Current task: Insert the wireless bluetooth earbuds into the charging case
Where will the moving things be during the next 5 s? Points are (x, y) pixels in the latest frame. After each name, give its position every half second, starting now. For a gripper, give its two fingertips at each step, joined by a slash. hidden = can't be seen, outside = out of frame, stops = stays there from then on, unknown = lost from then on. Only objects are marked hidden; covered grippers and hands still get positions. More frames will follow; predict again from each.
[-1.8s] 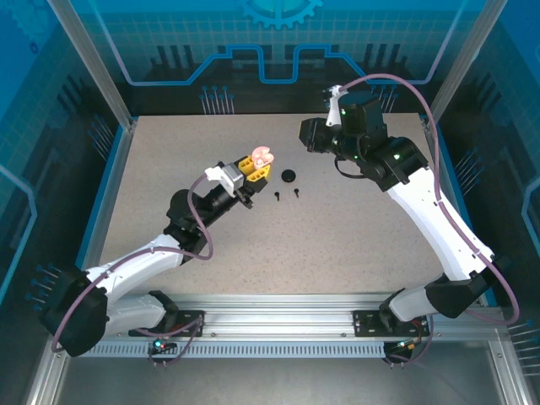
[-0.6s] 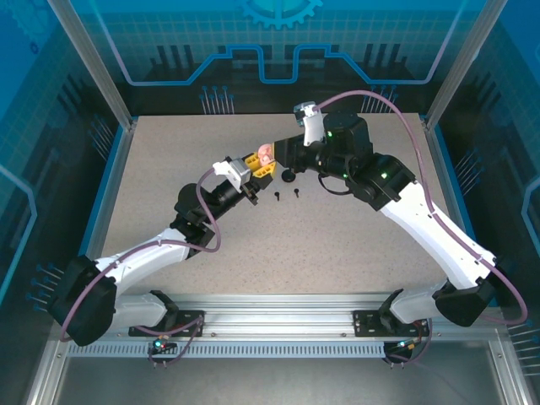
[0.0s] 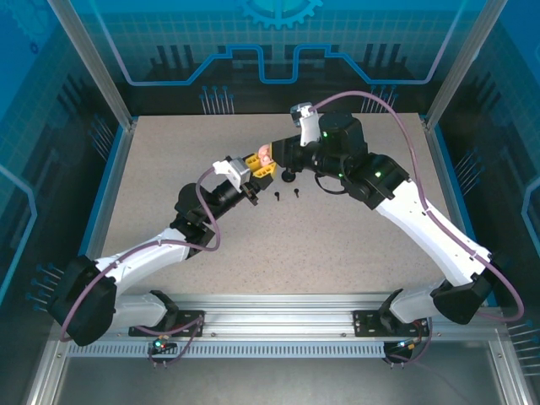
pink charging case: (267, 155) (268, 156) (268, 156) (269, 158) (272, 161) (275, 165) hidden hidden hidden hidden (225, 191)
robot's left gripper: (270, 157)/(275, 162) (271, 158)/(275, 163) (271, 158)/(275, 163) (272, 159)/(276, 165) (277, 165)/(281, 171) (279, 166)/(283, 171) (262, 172)/(267, 173) (241, 175)/(245, 174) (243, 191)/(247, 190) (232, 193)/(237, 192) (210, 191)/(233, 187)
robot's right gripper: (272, 146)/(276, 145) (270, 153)/(274, 151) (266, 154)/(281, 148) (284, 114)/(302, 112) (264, 143)/(280, 140) (309, 157)/(327, 157) (318, 196)/(335, 199) (319, 203)/(336, 207) (319, 194)/(336, 198) (314, 164)/(332, 171) (310, 150)/(326, 159)

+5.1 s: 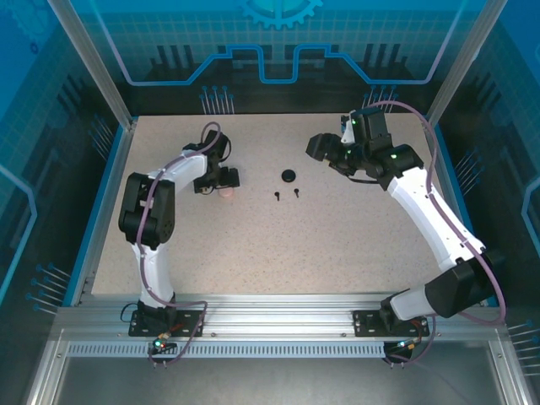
black charging case: (289, 175) (289, 175) (289, 175) (289, 175) (289, 175) (289, 175) (289, 173) (299, 196) (309, 223) (309, 237) (309, 237)
robot's left gripper: (206, 189)/(231, 185) (194, 171)/(222, 166) (192, 156)/(221, 148) (190, 155)/(217, 144) (204, 162)/(228, 151) (208, 161)/(231, 149) (212, 158)/(234, 146) (238, 164)/(263, 157) (244, 171)/(269, 165) (243, 189)/(267, 181) (243, 187)/(267, 179)
robot's right gripper: (309, 149)/(325, 159) (305, 148)/(321, 158) (292, 160)/(310, 166) (281, 159)/(298, 161) (281, 174)/(298, 173) (281, 176)/(295, 175) (283, 173)/(294, 173) (294, 171)/(306, 172) (304, 225)/(316, 225) (304, 234)/(316, 234) (303, 233)/(315, 234)

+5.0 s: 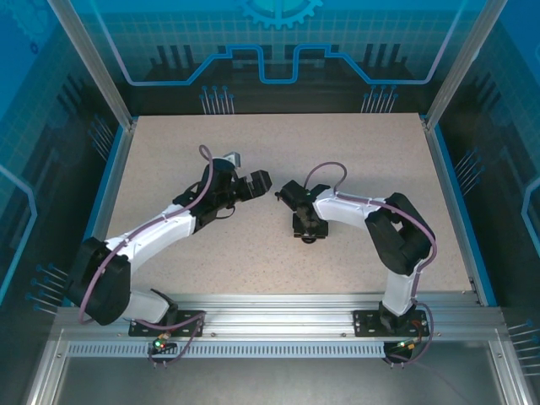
black charging case: (309, 237) (305, 197) (297, 190) (289, 184) (286, 184) (286, 184) (286, 183) (285, 183) stops
robot's left gripper: (243, 187)/(267, 179) (247, 195)/(268, 189) (268, 193)/(284, 192) (278, 189)/(289, 188) (282, 187)/(291, 185) (285, 186)/(290, 185) (285, 184)/(289, 183) (281, 177)/(284, 178) (282, 185)/(284, 186) stops
robot's right gripper: (303, 233)/(315, 234) (301, 193)/(312, 198) (294, 175)/(302, 184) (285, 177)/(293, 187) (283, 178)/(291, 187) (283, 178)/(290, 187) (282, 174)/(292, 186) (317, 156)/(328, 165) (296, 177)/(304, 176) (286, 181)/(292, 180) (296, 179)/(303, 180)

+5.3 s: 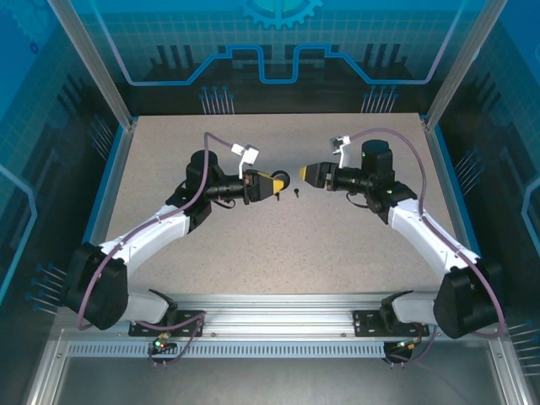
robot's left gripper: (280, 182)/(282, 184) (277, 174)/(280, 176) (278, 174)/(281, 176) (278, 171)/(282, 173) (277, 170)/(282, 173) (276, 169)/(283, 173) (275, 171)/(281, 174) (274, 169)/(279, 172) (275, 169)/(279, 171) (276, 170)/(280, 171) (277, 174)/(280, 175)
robot's right gripper: (301, 171)/(309, 172) (289, 161)/(302, 177) (273, 157)/(285, 174) (269, 159)/(278, 172) (270, 160)/(276, 170) (270, 160)/(276, 170) (270, 159)/(276, 170) (270, 160)/(276, 170) (270, 159)/(277, 169) (270, 156)/(279, 171) (315, 139)/(326, 156)

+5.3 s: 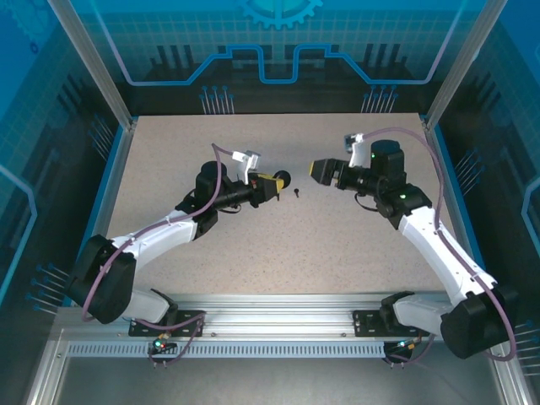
black charging case: (282, 179) (283, 184) (280, 185) (282, 186) (281, 186) (281, 187) (281, 186) (282, 183) (283, 181) (293, 183) (291, 190)
robot's left gripper: (279, 181)/(282, 182) (280, 186)/(282, 187) (278, 187)/(281, 189) (280, 188)/(282, 190) (280, 190)/(283, 192) (280, 190)/(282, 192) (279, 190)/(282, 191) (279, 188)/(281, 190) (277, 187)/(283, 191) (264, 174)/(280, 189) (270, 189)/(279, 201)
robot's right gripper: (311, 166)/(325, 168) (288, 192)/(299, 188) (289, 184)/(300, 182) (296, 185)/(306, 184) (295, 190)/(302, 187) (289, 189)/(295, 187) (287, 187)/(291, 186) (285, 187)/(286, 187) (285, 186)/(285, 186) (302, 180)/(302, 180) (301, 187)/(301, 187)

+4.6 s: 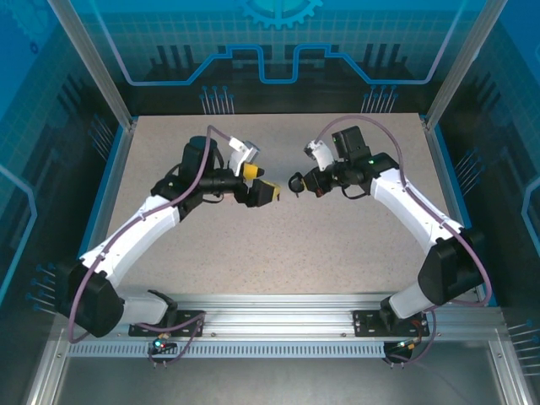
black charging case: (296, 183) (290, 192) (282, 192) (280, 193) (281, 192) (281, 192) (280, 190) (279, 190) (275, 188) (271, 187) (264, 181)
robot's left gripper: (264, 173)/(278, 189) (271, 190)/(279, 201) (276, 193)/(282, 200) (279, 192)/(283, 197) (278, 190)/(283, 195) (278, 189)/(282, 194) (279, 190)/(282, 194) (280, 191)/(282, 195) (280, 192)/(282, 195) (280, 193)/(282, 195) (262, 188)/(265, 191)
robot's right gripper: (304, 182)/(304, 182) (298, 187)/(298, 187) (288, 186)/(288, 186) (287, 186)/(287, 186) (288, 186)/(288, 186) (288, 186)/(288, 186) (288, 184)/(288, 184) (287, 183)/(287, 183) (288, 183)/(288, 183) (288, 178)/(296, 170) (311, 156)/(326, 152)

